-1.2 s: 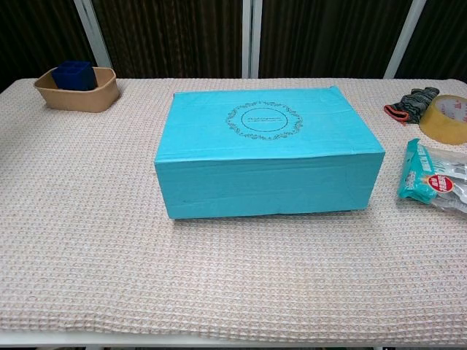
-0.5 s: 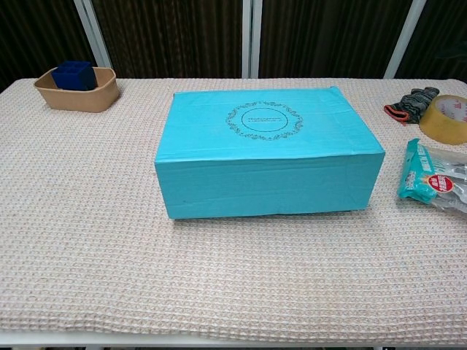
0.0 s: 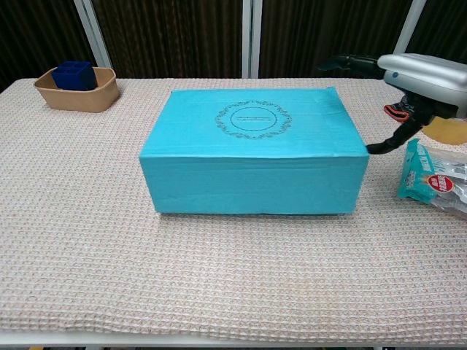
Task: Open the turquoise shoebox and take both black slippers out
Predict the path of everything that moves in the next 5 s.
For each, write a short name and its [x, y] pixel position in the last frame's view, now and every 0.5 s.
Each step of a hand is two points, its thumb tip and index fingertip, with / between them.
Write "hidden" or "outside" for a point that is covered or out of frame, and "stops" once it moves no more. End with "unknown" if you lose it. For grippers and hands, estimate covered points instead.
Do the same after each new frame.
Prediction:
turquoise shoebox: [254, 152] [229, 151] [229, 151] [222, 149] [225, 117] [263, 117] [282, 125] [283, 137] stops
black slipper: hidden hidden hidden hidden [230, 147] [244, 143] [261, 144] [263, 144] [262, 143] [259, 142] [256, 124]
black slipper: hidden hidden hidden hidden [232, 131] [247, 128] [261, 130] [263, 130] [262, 130] [261, 130] [259, 136]
right robot hand: [366, 149]/[318, 68] [327, 172]/[278, 93] [320, 170]/[279, 102] [318, 148]/[274, 112] [331, 118]/[321, 77] [377, 38]/[390, 20] [429, 18]/[447, 4] outside [284, 130]/[234, 60] [252, 143]/[202, 96] [234, 117]/[191, 92]

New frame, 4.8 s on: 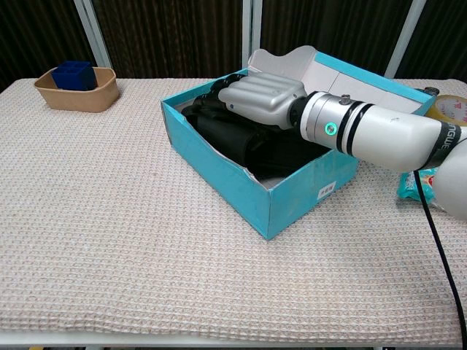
turquoise shoebox: [281, 137] [280, 143] [280, 143] [280, 143] [280, 143] [280, 143] [280, 143] [280, 143] [279, 142] [263, 131] [252, 124]
black slipper: [257, 141] [254, 98] [393, 74] [445, 181] [416, 222] [422, 217] stops
black slipper: [260, 131] [258, 142] [258, 142] [258, 142] [258, 142] [258, 142] [258, 142] [258, 142] [257, 142] [243, 113] [133, 55]
right robot hand: [237, 139]/[188, 113] [230, 84]/[194, 60] [379, 47]/[325, 20] [434, 168]/[382, 140] [431, 201]/[360, 116] [461, 164]/[404, 86] outside outside outside outside outside
left robot hand: outside outside outside outside outside outside [91, 71]/[133, 1] [169, 118]/[211, 63] [217, 143]/[243, 104] [220, 118]/[228, 86] [122, 58]/[125, 28]

